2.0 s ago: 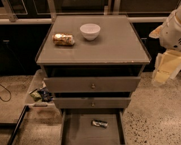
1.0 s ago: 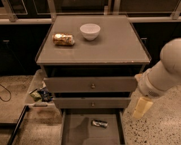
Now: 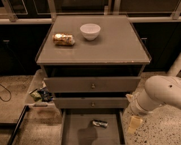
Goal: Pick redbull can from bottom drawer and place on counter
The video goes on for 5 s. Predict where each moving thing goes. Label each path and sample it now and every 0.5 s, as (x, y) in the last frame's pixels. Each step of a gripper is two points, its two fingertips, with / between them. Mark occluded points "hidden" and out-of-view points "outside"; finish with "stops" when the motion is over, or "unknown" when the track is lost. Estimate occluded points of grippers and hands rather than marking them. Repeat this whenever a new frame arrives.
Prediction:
robot gripper: (126, 95)/(129, 134) (124, 100)/(127, 137) (123, 104)/(125, 139) (122, 106)/(123, 140) (121, 107)/(121, 139) (121, 108)/(119, 139) (118, 110)/(114, 139) (116, 110)/(111, 138) (115, 111)/(109, 137) (112, 112)/(107, 138) (109, 111)/(104, 136)

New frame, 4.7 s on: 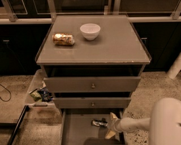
robot gripper: (111, 113)/(106, 138) (108, 110)/(103, 135) (108, 110)/(103, 134) (110, 110)/(105, 133) (112, 110)/(106, 133) (110, 111)/(105, 134) (107, 113)/(103, 135) (105, 114)/(102, 133) (104, 116)/(100, 132) (103, 117)/(100, 129) (102, 118)/(100, 126)

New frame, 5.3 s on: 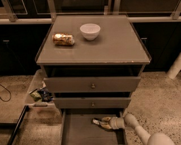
silver Red Bull can: (100, 123) (102, 124) (105, 123) (110, 119) (111, 113) (111, 113) (113, 108) (120, 99) (126, 91) (129, 84) (125, 79)
robot gripper: (102, 119)/(100, 124) (104, 120)/(102, 126) (107, 120)/(105, 126) (112, 115)/(110, 122) (113, 109)/(112, 117) (113, 108)/(112, 117) (115, 104)/(113, 112) (122, 94)/(121, 103) (127, 86)/(126, 96) (131, 79)/(130, 90) (127, 73)/(126, 85)

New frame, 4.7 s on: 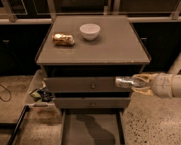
silver Red Bull can: (131, 82) (125, 79) (123, 80) (117, 68) (110, 49) (109, 39) (108, 34) (110, 35) (111, 37) (111, 41) (110, 42)
robot gripper: (132, 76)/(132, 88) (126, 73)/(125, 86) (125, 74)/(124, 86) (118, 62)/(118, 74) (112, 42)/(111, 55) (111, 33)/(110, 44) (111, 28)/(109, 38) (113, 29)/(111, 39) (114, 31)/(112, 39) (114, 36)/(112, 44) (114, 37)/(112, 45)

